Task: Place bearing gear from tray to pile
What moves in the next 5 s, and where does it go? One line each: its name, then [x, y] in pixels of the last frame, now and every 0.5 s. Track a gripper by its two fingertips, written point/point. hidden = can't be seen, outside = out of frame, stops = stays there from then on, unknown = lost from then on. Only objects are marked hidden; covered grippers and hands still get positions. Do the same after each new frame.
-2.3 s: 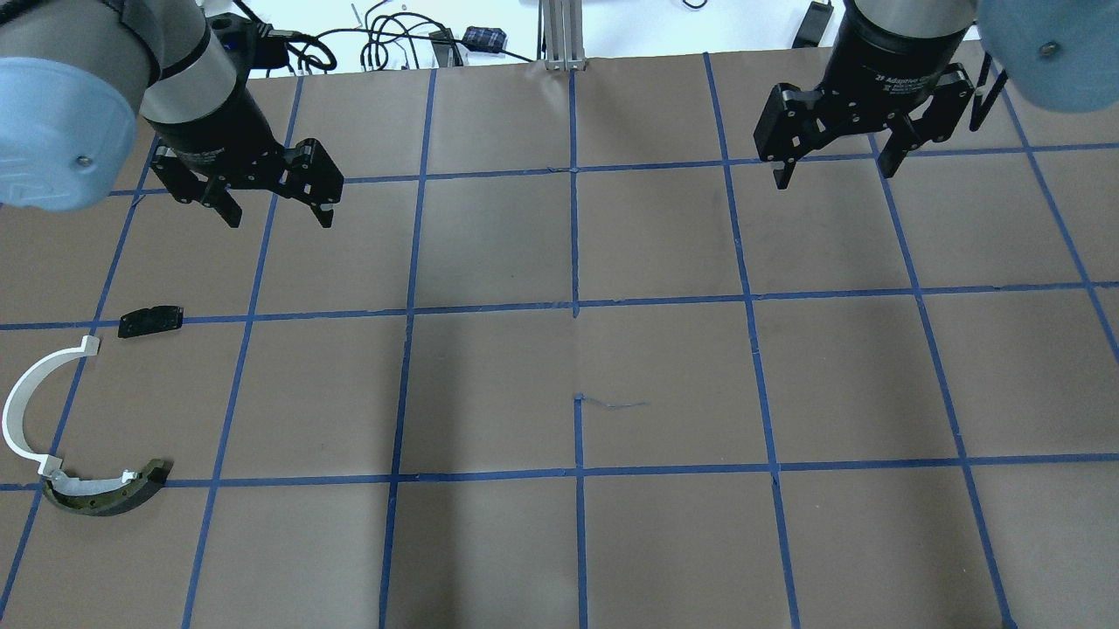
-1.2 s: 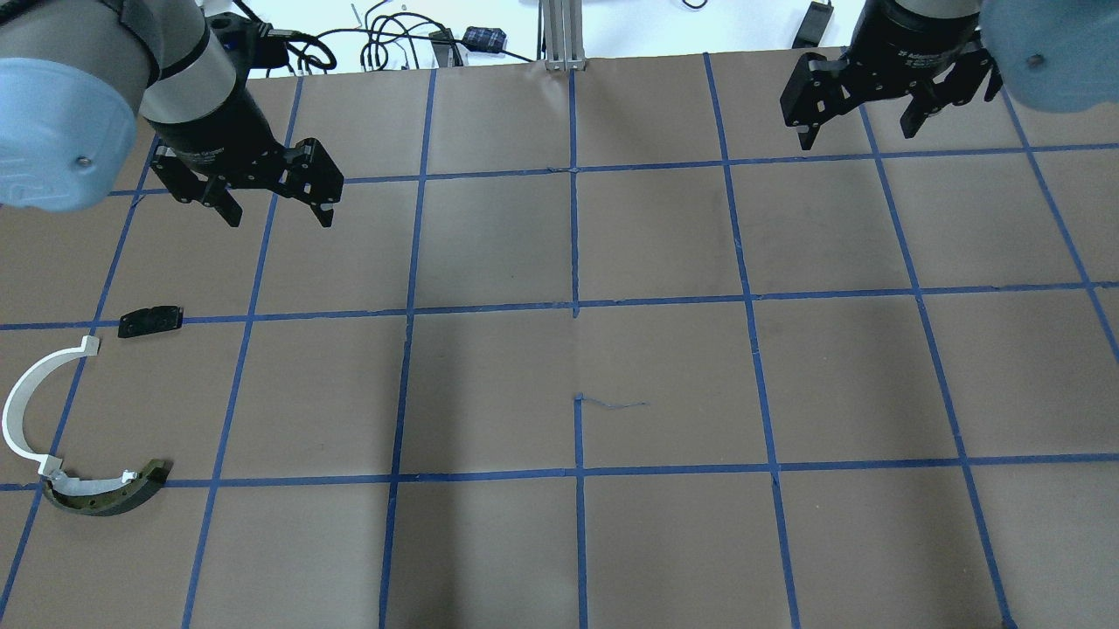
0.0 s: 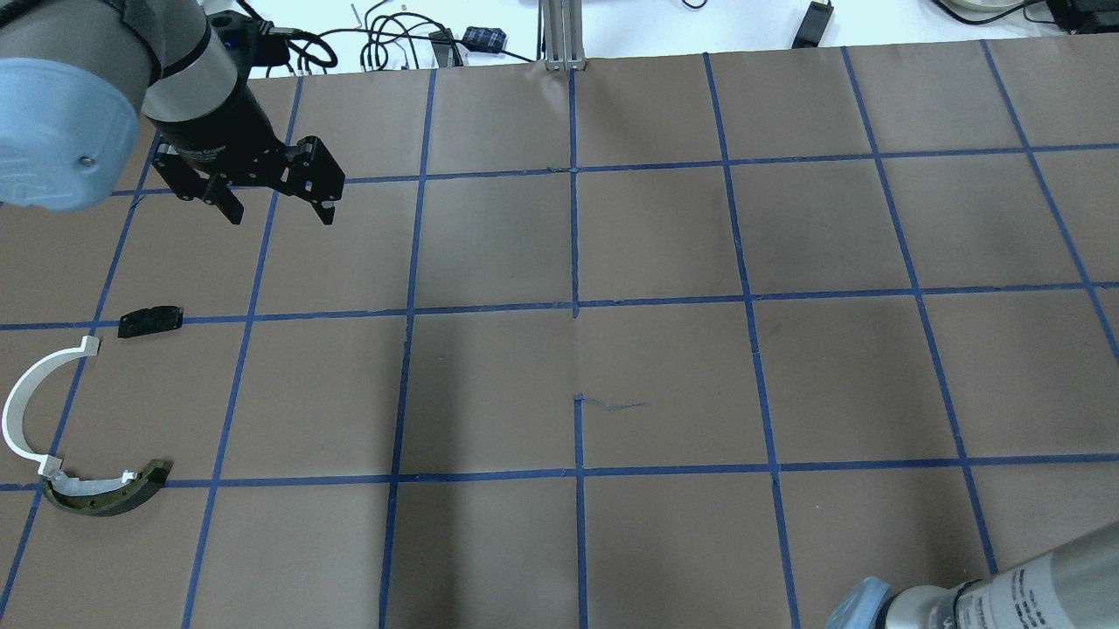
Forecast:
robot's right gripper: outside outside outside outside outside outside outside outside outside outside [1006, 211]/[1021, 205]

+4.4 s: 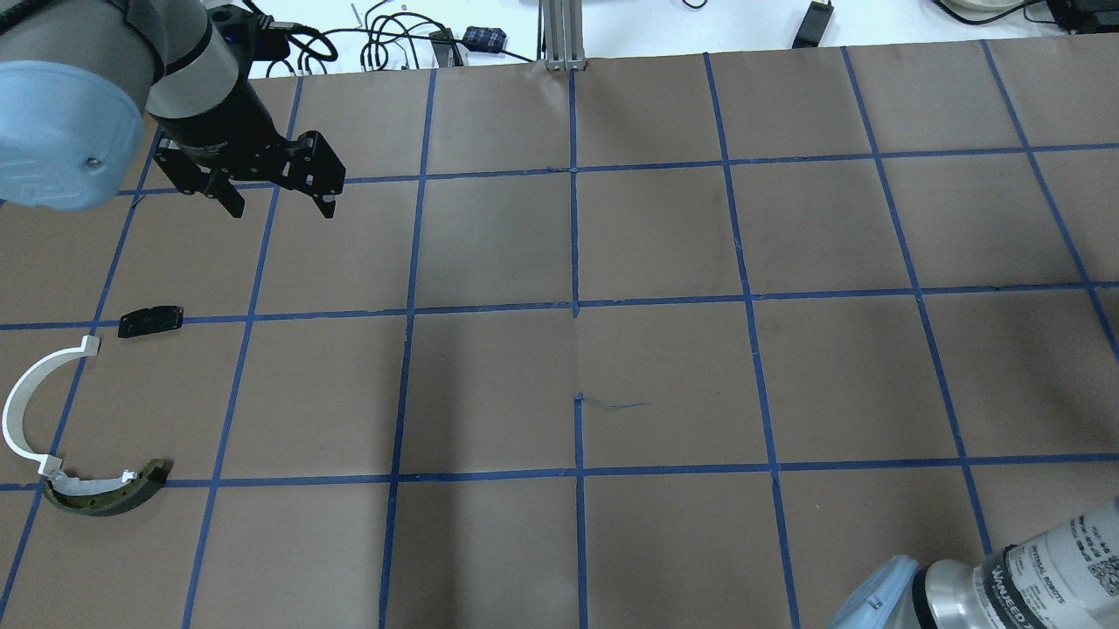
small black bearing gear: hidden hidden [866, 229] [577, 320] [540, 342] stops
robot's left gripper: [246, 212]/[329, 212] [246, 212]/[328, 212] [246, 212]/[329, 211] [247, 213]/[329, 212] [254, 217]/[335, 216] [263, 240]/[343, 238] [376, 277]/[448, 274] [472, 301]/[536, 300] [505, 333]/[565, 336] [511, 340]/[566, 343] [524, 343]/[551, 345]
robot's right gripper: outside [1085, 220]/[1100, 213] [765, 239]/[782, 236] [562, 323]/[578, 323] [573, 276]/[621, 277] [873, 180]/[949, 176] outside outside outside outside outside

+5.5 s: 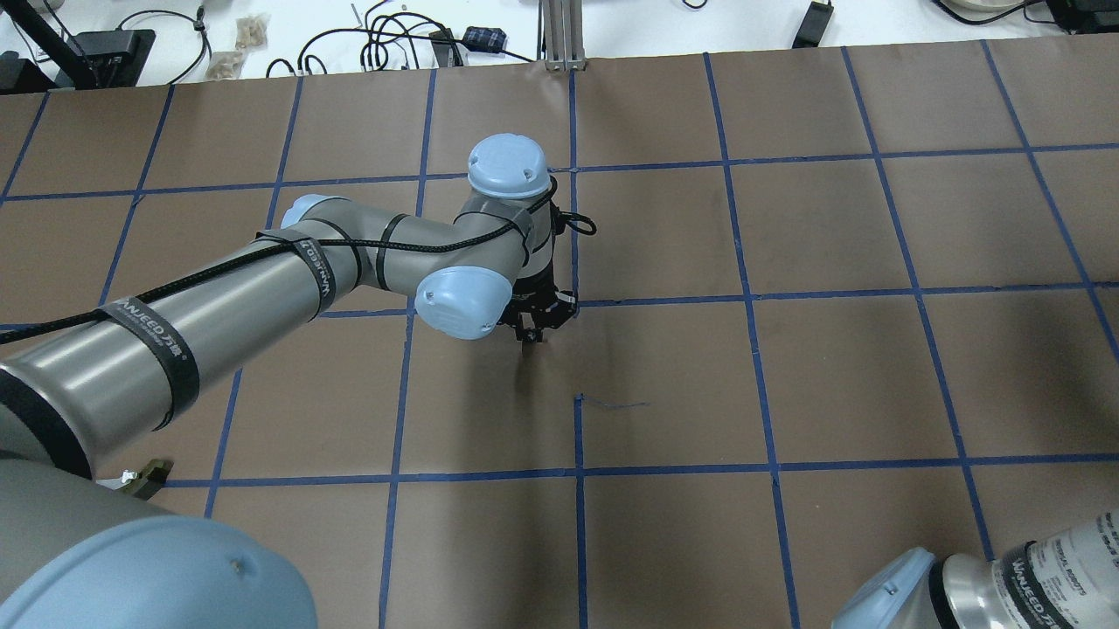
small black bearing gear: [530, 334] [430, 298] [293, 274] [228, 310] [162, 347] [102, 382] [115, 396] [115, 397] [115, 397] [115, 397] hidden
robot's left gripper: [522, 336]/[537, 337] [436, 289]/[452, 290] [285, 275]/[302, 275] [139, 310]/[156, 310] [80, 365]/[94, 365] [101, 389]/[115, 389] [102, 393]/[119, 392] [102, 367]/[149, 364] [231, 279]/[294, 278] [377, 259]/[441, 263] [466, 301]/[528, 300]
robot's right gripper: outside outside [1104, 231]/outside [812, 234]/[829, 232] [583, 312]/[599, 314] [551, 335]/[577, 338] [614, 239]/[683, 240] [745, 173]/[834, 164] [758, 196]/[855, 187] [747, 174]/[839, 166] [744, 176]/[833, 167]

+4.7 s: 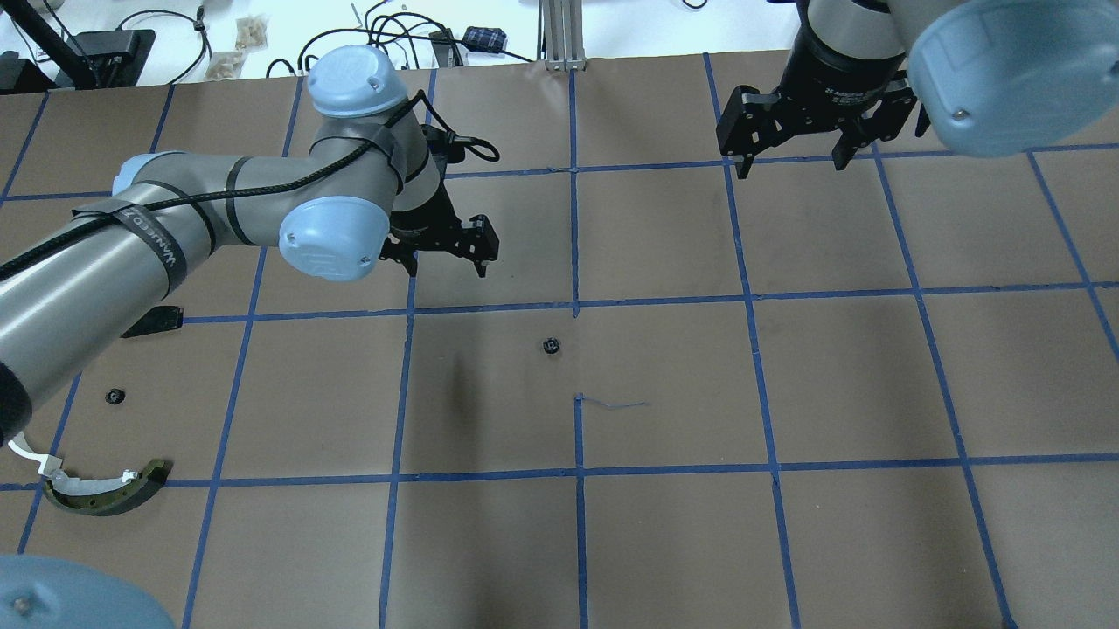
small black bearing gear: [551, 346] [551, 346] [551, 346] [551, 346] [547, 341] [543, 335] [466, 296] [299, 275] [192, 307] [130, 360] [110, 386]
robot's left gripper: [414, 271]/[477, 272] [481, 314]/[543, 313] [508, 334]/[569, 335] [519, 336]/[578, 338] [532, 341]/[572, 343] [545, 342]/[560, 343] [474, 300]/[490, 301] [291, 265]/[307, 265] [146, 321]/[161, 321] [113, 372]/[128, 371] [108, 390]/[123, 388]

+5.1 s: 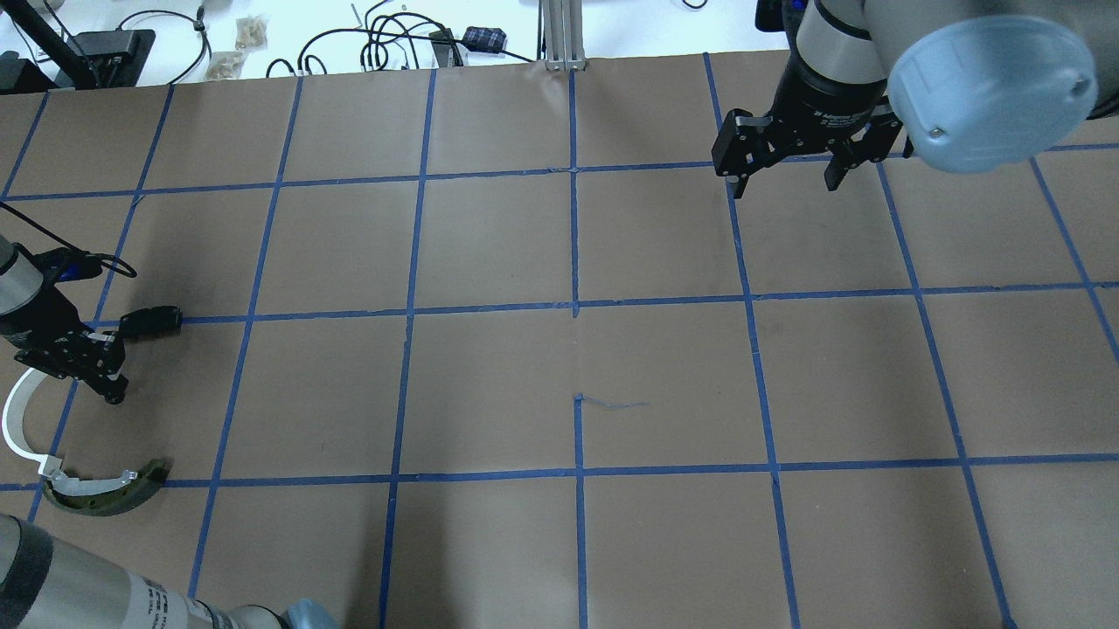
small black bearing gear: [110, 388] [113, 389] [101, 395] [88, 400] stops
robot's left gripper: [109, 391]/[124, 390] [108, 394]/[131, 392] [94, 391]/[141, 386] [99, 387]/[149, 382] [101, 368]/[153, 365] [152, 266]/[216, 272] [206, 203]/[282, 207] [256, 206]/[335, 211] [253, 227]/[331, 232] [229, 233]/[309, 237] [238, 236]/[318, 234]

